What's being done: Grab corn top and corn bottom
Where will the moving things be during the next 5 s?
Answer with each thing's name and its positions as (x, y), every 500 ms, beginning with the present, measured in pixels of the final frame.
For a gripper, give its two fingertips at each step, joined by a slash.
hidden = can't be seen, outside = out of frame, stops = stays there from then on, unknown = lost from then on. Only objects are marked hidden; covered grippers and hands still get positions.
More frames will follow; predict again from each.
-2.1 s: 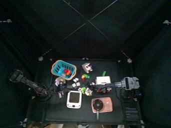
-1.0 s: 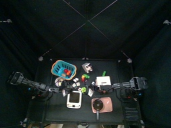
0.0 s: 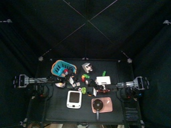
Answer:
red toy bottle: (83, 80) (83, 80) (83, 80) (83, 80) (83, 80) (84, 80) (84, 81) (84, 83) (84, 86) stops
robot's left gripper: (77, 74)/(80, 79) (77, 71)/(81, 76) (80, 72)/(84, 76) (81, 73)/(85, 77) (82, 72)/(85, 76) (82, 71)/(86, 76) (83, 73)/(86, 77) stops

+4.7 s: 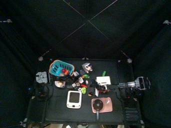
yellow toy corn top: (83, 77) (83, 77) (83, 77) (83, 76) (82, 78) (78, 84) (75, 89) (74, 88) stops
robot's left gripper: (83, 74)/(86, 78) (83, 74)/(86, 78) (83, 74)/(86, 78) (83, 74)/(86, 78) (83, 76)/(85, 80) (80, 81)/(82, 86) (76, 87)/(77, 92) (74, 86)/(76, 91) stops
robot's right gripper: (88, 93)/(89, 87) (88, 93)/(89, 87) (88, 93)/(88, 87) (88, 93)/(88, 87) (88, 93)/(88, 87) (89, 93)/(91, 88) (92, 95)/(92, 89) (91, 97)/(89, 91) stops

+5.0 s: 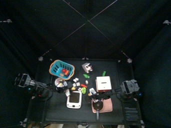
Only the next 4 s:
robot's right gripper: (90, 97)/(89, 92) (90, 96)/(89, 91) (89, 97)/(88, 91) (90, 96)/(89, 90) (88, 96)/(88, 90) (94, 96)/(93, 90) (93, 95)/(91, 90) (92, 96)/(90, 91) (92, 96)/(90, 91)

